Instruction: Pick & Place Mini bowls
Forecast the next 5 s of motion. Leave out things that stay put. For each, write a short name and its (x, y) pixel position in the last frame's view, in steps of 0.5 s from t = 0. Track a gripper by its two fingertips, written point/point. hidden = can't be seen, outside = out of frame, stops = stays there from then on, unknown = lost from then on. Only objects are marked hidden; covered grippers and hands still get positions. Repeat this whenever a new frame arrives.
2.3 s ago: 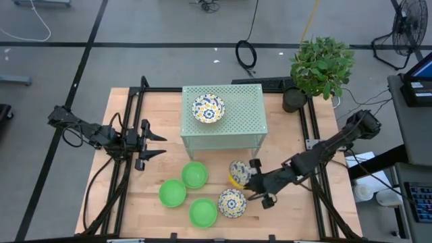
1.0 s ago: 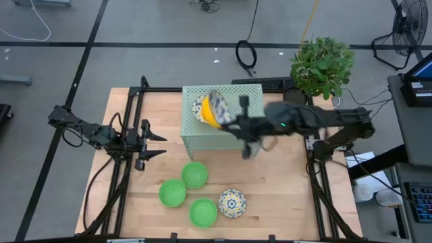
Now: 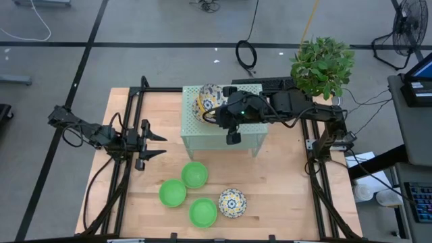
robot's right gripper: (214, 116)/(214, 116) (212, 117)/(212, 115) (209, 118)/(209, 114) (208, 119)/(208, 114) (210, 122)/(210, 119) (207, 122)/(207, 118) (209, 138)/(209, 134) (221, 173)/(220, 170) (233, 195)/(232, 192) (248, 190)/(247, 188) (249, 202)/(245, 194)

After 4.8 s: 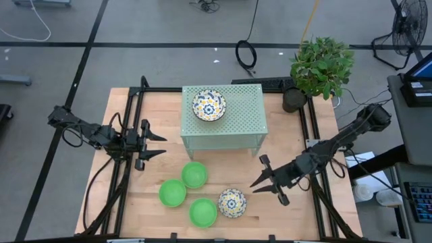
robot's right gripper: (253, 193)/(251, 188) (240, 201)/(238, 192) (251, 202)/(251, 195) (252, 205)/(252, 198) (244, 196)/(245, 190) (242, 201)/(243, 196) (242, 200)/(243, 195) (240, 198)/(242, 193) stops

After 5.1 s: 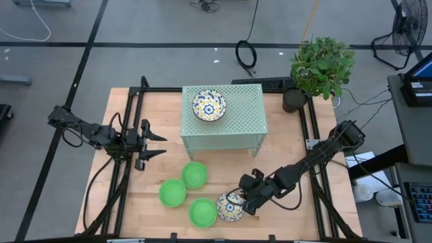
patterned bowl with yellow outside: (230, 207) (231, 207) (232, 209) (240, 200) (244, 191) (241, 189) (240, 190) (241, 191) (241, 192) (241, 193) (238, 194)
robot's right gripper: (240, 196)/(241, 193) (239, 201)/(240, 198) (238, 200)/(238, 197) (242, 195)/(242, 195) (250, 177)/(250, 177) (245, 176)/(245, 176) (245, 178)/(245, 178) (246, 181)/(246, 181) (244, 181)/(245, 181) (243, 179)/(243, 179) (233, 182)/(233, 182)

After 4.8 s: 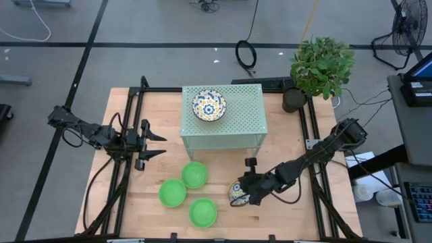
patterned bowl with yellow outside: (240, 193) (234, 196) (228, 172) (230, 164) (231, 157) (231, 151) (228, 152) (225, 153) (223, 160) (219, 166) (206, 158)
robot's left gripper: (168, 140)/(167, 151) (168, 140)/(167, 151) (167, 138)/(166, 149) (175, 163)/(170, 174) (202, 180)/(198, 190) (217, 157)/(219, 166) (211, 155)/(215, 164) (213, 147)/(218, 155) (212, 149)/(213, 150) (213, 161)/(213, 161) (201, 181)/(201, 181)
robot's right gripper: (238, 179)/(238, 179) (230, 183)/(230, 183) (232, 167)/(232, 167) (236, 160)/(236, 160) (238, 154)/(238, 154) (238, 149)/(238, 149) (237, 148)/(237, 148) (234, 150)/(234, 150) (229, 156)/(230, 155) (227, 171)/(228, 168) (234, 178)/(235, 175)

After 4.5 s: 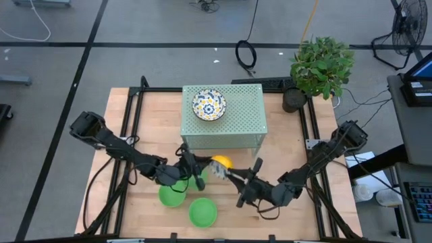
patterned bowl with yellow outside: (220, 167) (207, 158) (194, 150) (185, 139) (194, 121) (203, 103) (205, 101) (208, 103) (210, 102) stops
robot's left gripper: (213, 160)/(213, 160) (203, 180)/(203, 180) (195, 173)/(195, 173) (176, 108)/(176, 109) (192, 78)/(192, 78) (203, 85)/(203, 85) (194, 96)/(194, 96) (198, 96)/(200, 96) (202, 92)/(203, 93) (201, 91)/(203, 92) (197, 86)/(201, 90)
robot's right gripper: (227, 170)/(228, 166) (233, 179)/(235, 176) (234, 178)/(235, 176) (235, 175)/(236, 173) (238, 173)/(239, 170) stops

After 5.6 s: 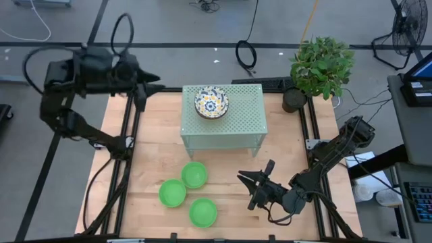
green bowl: (172, 193) (172, 193) (172, 193) (172, 193) (172, 193) (172, 193) (172, 193) (172, 193) (168, 193) (167, 198) (171, 207)
robot's left gripper: (163, 77)/(167, 85) (172, 108)/(176, 116) (174, 137)/(174, 146) (162, 139)/(164, 149) (164, 148)/(165, 158) (177, 195)/(174, 204) (158, 190)/(163, 197) (155, 189)/(161, 193) (152, 188)/(156, 190) (160, 188)/(160, 188) (177, 200)/(177, 200)
robot's right gripper: (238, 175)/(239, 172) (235, 181)/(236, 178) (223, 188)/(223, 184) (216, 201)/(216, 198) (215, 205)/(214, 195) (230, 198)/(229, 190) (240, 188)/(238, 180) (241, 187)/(239, 179) (241, 187)/(239, 179) (241, 187)/(239, 179) (243, 191)/(241, 183)

